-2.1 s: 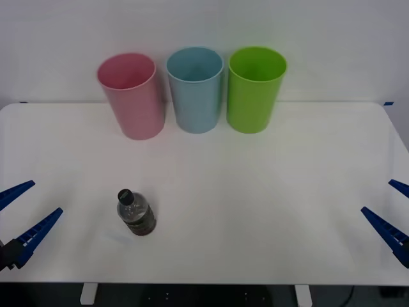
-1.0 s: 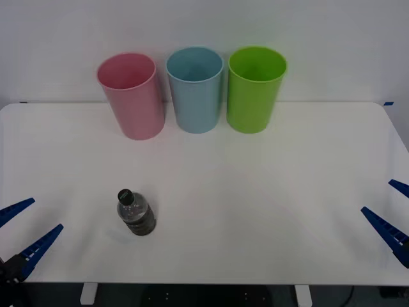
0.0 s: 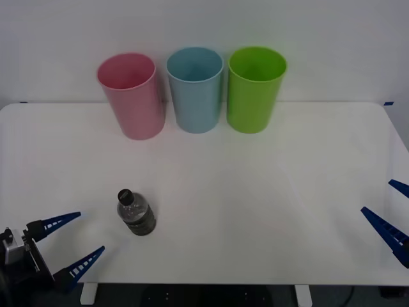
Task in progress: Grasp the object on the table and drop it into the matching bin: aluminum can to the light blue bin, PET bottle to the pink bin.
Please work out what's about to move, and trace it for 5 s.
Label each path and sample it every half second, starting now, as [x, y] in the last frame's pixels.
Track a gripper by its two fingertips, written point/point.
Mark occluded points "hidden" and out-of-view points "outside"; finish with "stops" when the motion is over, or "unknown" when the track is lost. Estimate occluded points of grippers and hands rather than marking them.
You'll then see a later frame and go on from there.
PET bottle with black cap: [136, 213] [136, 213] [136, 213] [136, 213] [136, 213] [137, 214] [133, 212] [123, 205] [104, 187] [82, 148] [60, 110]
robot's left gripper: [100, 245]/[78, 215] [119, 238]/[98, 209] [136, 230]/[114, 204] [148, 223]/[126, 197] [156, 221]/[135, 195] [153, 218]/[138, 198] [146, 210]/[142, 205] [137, 204]/[133, 199] [117, 182]/[112, 179] [99, 148]/[93, 146] [77, 105]/[71, 104]

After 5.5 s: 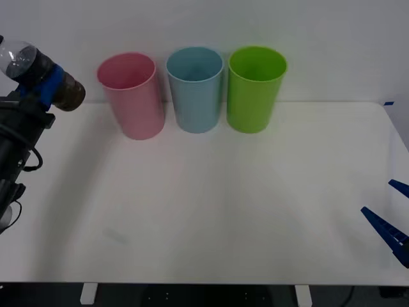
PET bottle with black cap: [40, 74] [63, 57] [87, 41] [108, 34] [120, 63] [129, 86] hidden hidden hidden hidden hidden
robot's left gripper: [51, 67]/[44, 67] [71, 38]/[64, 38] [100, 29]/[94, 29] [114, 21]/[107, 20] [119, 21]/[108, 21] [130, 23]/[95, 22] [116, 30]/[83, 31] [94, 53]/[64, 52] [66, 92]/[38, 86] [39, 140]/[13, 125] [31, 184]/[3, 160]

